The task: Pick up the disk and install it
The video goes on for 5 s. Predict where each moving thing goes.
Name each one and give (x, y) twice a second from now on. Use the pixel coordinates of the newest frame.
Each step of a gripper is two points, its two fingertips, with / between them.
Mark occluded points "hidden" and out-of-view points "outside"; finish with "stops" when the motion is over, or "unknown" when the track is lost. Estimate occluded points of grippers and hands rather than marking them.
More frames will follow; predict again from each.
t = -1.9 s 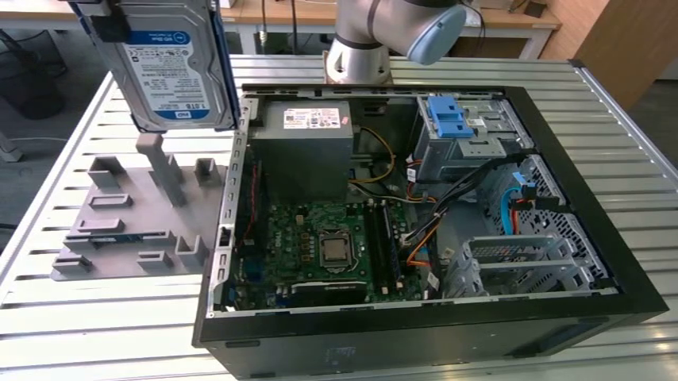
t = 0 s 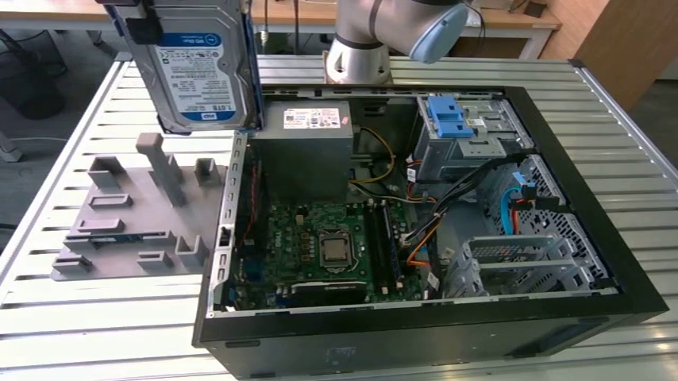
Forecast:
hard disk in blue caddy: (194, 65) (199, 65) (204, 65) (209, 65) (214, 65) (219, 65) (225, 66) (231, 66) (237, 66) (243, 66) (247, 66)
gripper: (158, 32)/(151, 47) (164, 32)/(158, 47) (170, 32)/(163, 47) (175, 32)/(169, 47) (180, 32)/(175, 47) (186, 32)/(181, 47) (191, 32)/(186, 47) (197, 32)/(192, 47) (203, 32)/(199, 47) (209, 33)/(205, 47) (213, 33)/(210, 48)

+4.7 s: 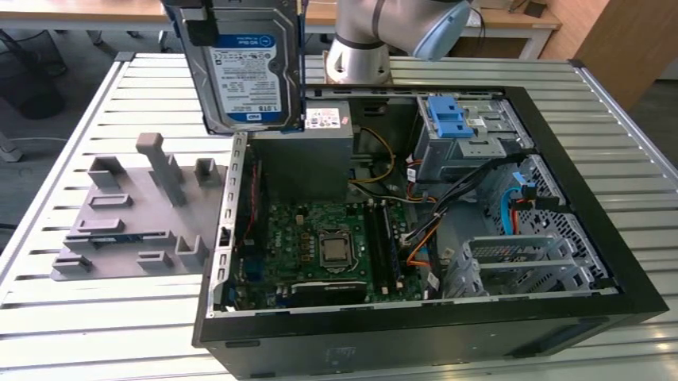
hard disk in blue caddy: (245, 66) (249, 66) (255, 67) (262, 67) (269, 68) (277, 68) (285, 68) (293, 68) (301, 68) (310, 69) (321, 69)
gripper: (211, 33)/(207, 48) (215, 33)/(211, 48) (220, 34)/(217, 48) (227, 34)/(223, 49) (234, 34)/(231, 49) (241, 34)/(239, 49) (248, 35)/(246, 49) (257, 35)/(255, 49) (266, 35)/(264, 49) (277, 35)/(275, 50) (286, 35)/(285, 50)

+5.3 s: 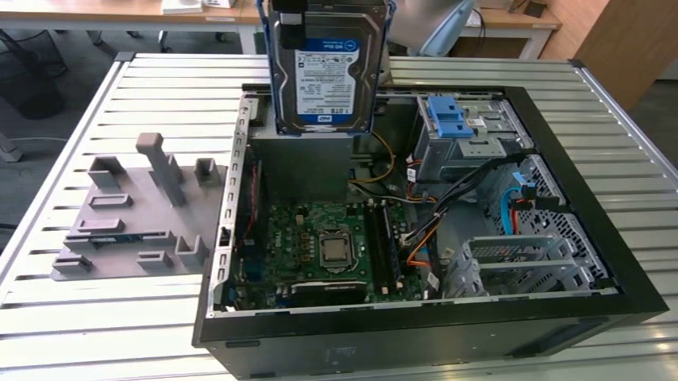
hard disk in blue caddy: (327, 69) (334, 70) (340, 70) (346, 70) (349, 72) (352, 73) (356, 74) (361, 75) (366, 77) stops
gripper: (291, 35)/(291, 50) (301, 35)/(301, 50) (308, 36)/(309, 50) (313, 36)/(314, 51) (316, 37)/(316, 52) (320, 38)/(320, 53) (320, 40)/(320, 55) (323, 43)/(324, 57) (334, 43)/(335, 58) stops

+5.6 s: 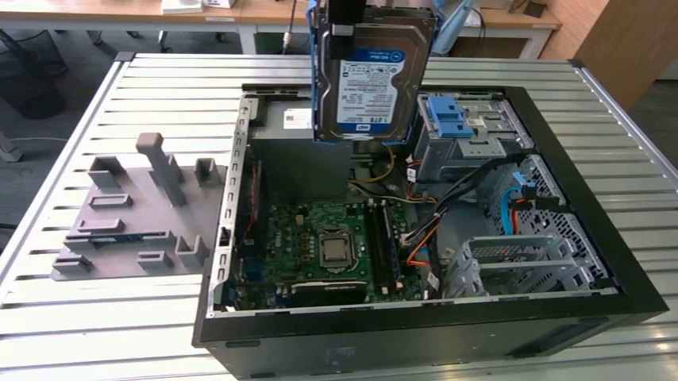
hard disk in blue caddy: (370, 78) (372, 85) (373, 91) (375, 97) (377, 104) (379, 111) (381, 119) (392, 121) (400, 123) (405, 125) (407, 129)
gripper: (338, 44)/(339, 59) (340, 43)/(342, 59) (341, 51)/(343, 68) (343, 63)/(344, 80) (344, 70)/(345, 89) (345, 79)/(346, 98) (345, 84)/(347, 104) (351, 87)/(353, 106) (366, 87)/(368, 107) (370, 88)/(372, 108) (371, 92)/(374, 112)

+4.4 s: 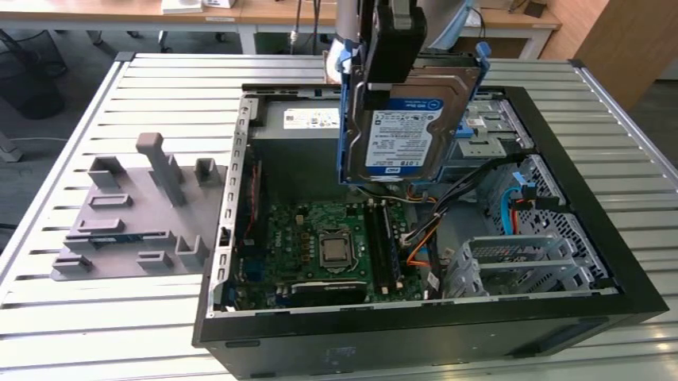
hard disk in blue caddy: (405, 124) (407, 128) (409, 135) (414, 144) (422, 151) (438, 154) (446, 160) (452, 167) (458, 174) (467, 179) (471, 180)
gripper: (369, 88)/(372, 108) (371, 90)/(374, 110) (373, 98)/(376, 119) (375, 109)/(379, 131) (382, 116)/(386, 139) (401, 118)/(406, 141) (410, 122)/(415, 145) (413, 131)/(419, 154) (417, 139)/(423, 163) (429, 144)/(435, 169) (435, 146)/(442, 171)

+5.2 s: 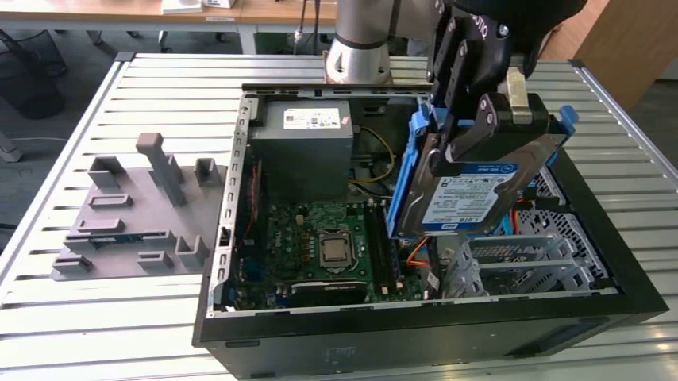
hard disk in blue caddy: (472, 180) (475, 185) (483, 189) (497, 190) (509, 191) (519, 192) (523, 192) (529, 193) (536, 195) (541, 196) (544, 199)
gripper: (435, 146)/(442, 171) (436, 148)/(443, 173) (439, 155)/(447, 181) (456, 156)/(465, 181) (473, 156)/(482, 182) (484, 157)/(494, 182) (488, 157)/(498, 182) (495, 157)/(506, 182) (502, 160)/(513, 186) (507, 161)/(518, 186) (510, 163)/(521, 188)

